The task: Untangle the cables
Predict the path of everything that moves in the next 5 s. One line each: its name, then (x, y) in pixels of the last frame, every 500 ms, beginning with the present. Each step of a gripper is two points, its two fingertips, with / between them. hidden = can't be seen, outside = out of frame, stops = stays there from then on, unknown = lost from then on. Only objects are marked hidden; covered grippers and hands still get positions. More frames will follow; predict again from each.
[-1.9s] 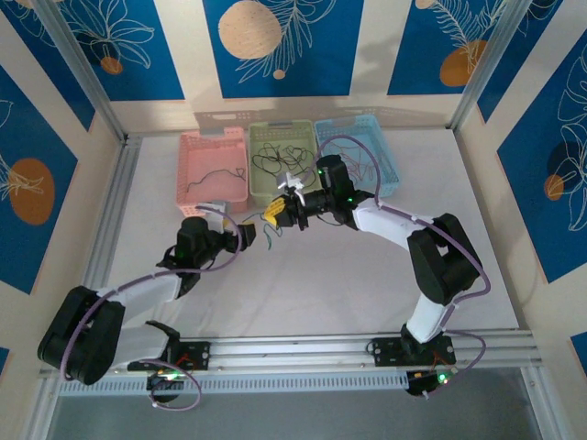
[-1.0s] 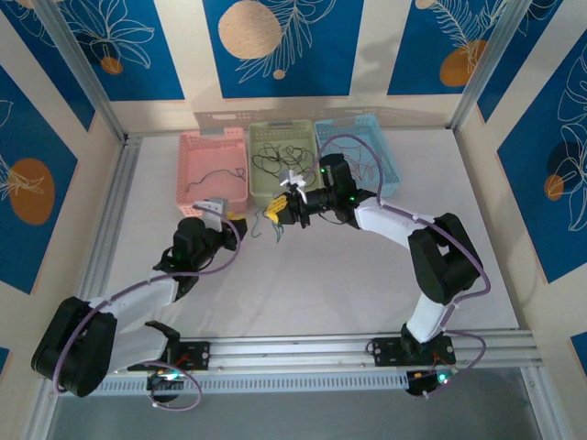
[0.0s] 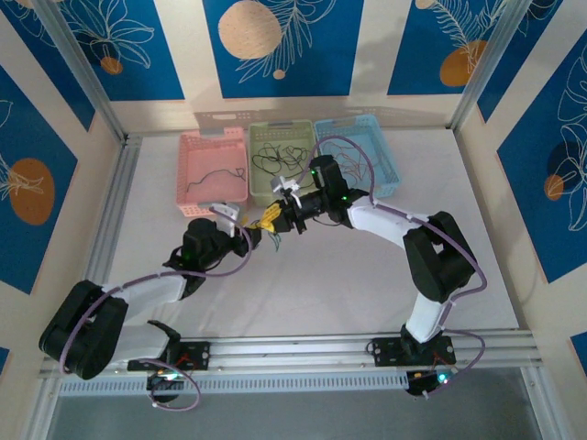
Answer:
green cable: (269, 233) (260, 230) (276, 207) (254, 203) (243, 211) (235, 201) (229, 189) (224, 176) (218, 169) (213, 170) (211, 168)
black cable: (264, 228) (264, 226) (279, 203) (307, 187) (329, 182) (326, 182) (324, 181) (322, 180) (317, 179) (311, 178) (282, 195)
robot's left gripper: (248, 218)/(261, 225) (250, 219)/(250, 219) (225, 215)/(226, 215) (202, 217)/(203, 217) (196, 217)/(197, 217) (184, 171)/(184, 171) (174, 158)/(175, 158) (180, 164)/(184, 163) (179, 169)/(202, 162) (195, 176)/(217, 172) (255, 207)/(270, 213)
robot's right gripper: (262, 225)/(261, 223) (262, 222)/(261, 220) (277, 194)/(278, 192) (313, 175)/(314, 175) (330, 172)/(331, 171) (325, 171)/(326, 171) (324, 171)/(325, 171) (324, 172)/(325, 171) (323, 172)/(324, 172) (311, 171)/(312, 171) (276, 189)/(276, 188)

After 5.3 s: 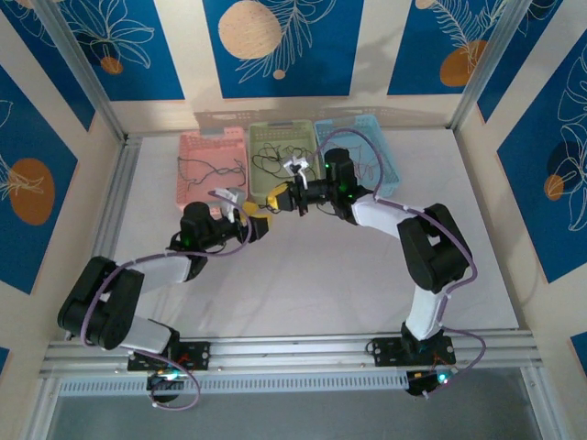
black cable: (269, 206) (266, 210) (256, 208) (249, 207) (252, 208) (258, 211) (261, 213) (261, 216) (265, 218) (264, 215) (249, 209)
robot's left gripper: (259, 207)/(272, 216) (268, 212)/(269, 213) (256, 209)/(257, 209) (237, 206)/(238, 206) (242, 207)/(242, 207) (249, 211)/(249, 211) (253, 212)/(253, 212) (255, 213)/(255, 214) (256, 212)/(256, 212) (256, 212)/(257, 212) (234, 208)/(235, 208)
robot's right gripper: (267, 200)/(267, 199) (263, 204)/(263, 203) (262, 202)/(262, 201) (276, 205)/(283, 190) (270, 215)/(275, 197) (258, 217)/(261, 198) (256, 218)/(259, 201) (257, 214)/(257, 210) (260, 215)/(260, 215) (265, 227)/(265, 210) (270, 203)/(277, 187)

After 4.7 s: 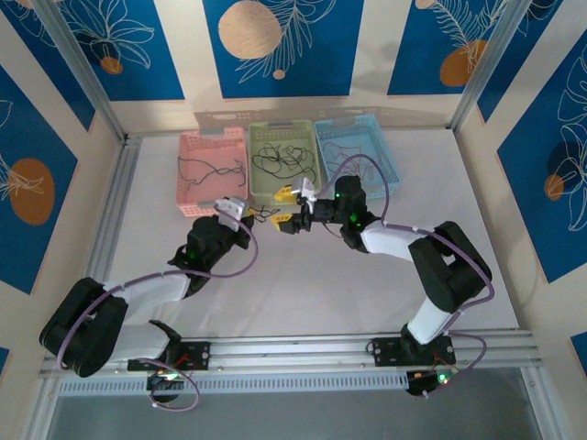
black cable: (262, 214) (243, 207) (240, 208) (240, 207) (242, 207) (252, 206) (278, 170) (272, 184) (266, 197) stops
robot's left gripper: (251, 209)/(252, 210) (227, 205)/(228, 205) (226, 205)/(226, 205) (226, 205)/(227, 205) (226, 205)/(227, 205) (230, 206)/(231, 207) (233, 208)/(233, 208) (230, 205)/(253, 214) (236, 199)/(249, 208) (241, 190)/(256, 204) (241, 197)/(258, 214)
robot's right gripper: (271, 216)/(275, 197) (253, 201)/(259, 186) (237, 204)/(245, 191) (235, 199)/(237, 194) (252, 209)/(252, 208) (277, 202)/(277, 201) (317, 173)/(318, 173) (306, 180)/(307, 180) (299, 191)/(299, 190) (297, 194)/(297, 194) (296, 196)/(296, 196)

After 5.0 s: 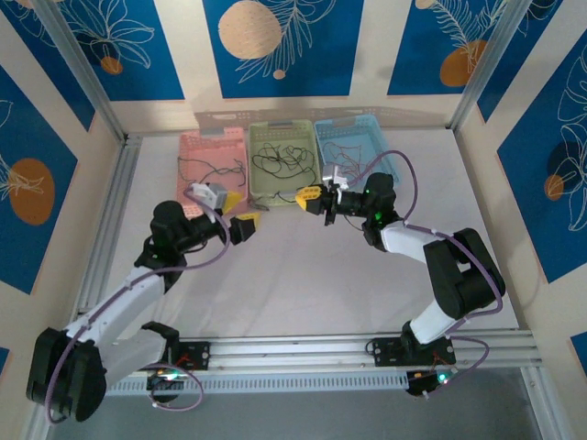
robot's left gripper: (242, 196)/(258, 213) (237, 191)/(256, 208) (245, 192)/(256, 203) (250, 199)/(250, 200) (258, 217)/(258, 218) (252, 204)/(253, 204) (251, 207)/(252, 207) (251, 207)/(252, 207) (253, 208)/(253, 208) stops
robot's right gripper: (296, 196)/(296, 196) (294, 195)/(294, 195) (293, 197)/(293, 197) (296, 192)/(297, 192) (303, 185)/(307, 181) (298, 195)/(307, 177) (263, 229)/(263, 211) (263, 225)/(266, 207) (260, 225)/(263, 208) (260, 228)/(260, 223) (269, 214)/(269, 214)

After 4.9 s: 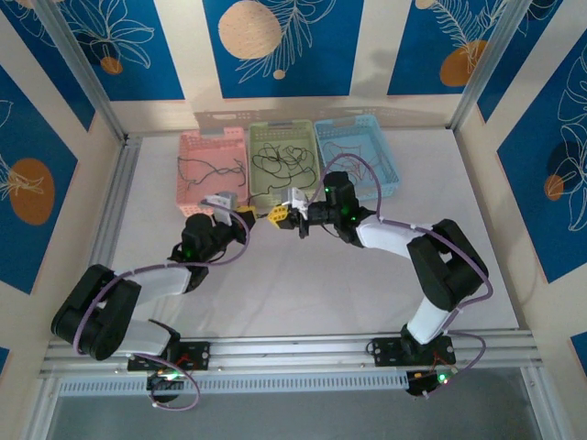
black cable: (267, 194) (271, 200) (272, 202) (273, 200) (269, 198) (265, 193) (264, 185) (278, 151) (280, 155) (279, 170) (279, 170)
robot's left gripper: (255, 208)/(255, 209) (259, 211)/(260, 211) (263, 212)/(263, 213) (263, 213)/(264, 213) (267, 212)/(268, 213) (255, 212)/(256, 213) (249, 202)/(249, 203) (269, 154)/(270, 154) (258, 161)/(284, 166) (179, 190)/(216, 193) (172, 219)/(205, 222)
robot's right gripper: (268, 218)/(268, 218) (270, 225)/(271, 209) (270, 222)/(270, 219) (272, 217)/(272, 217) (284, 196)/(284, 196) (292, 184)/(292, 184) (308, 177)/(318, 175) (341, 164)/(355, 165) (342, 162)/(356, 164) (364, 168)/(382, 167) (374, 211)/(391, 210)

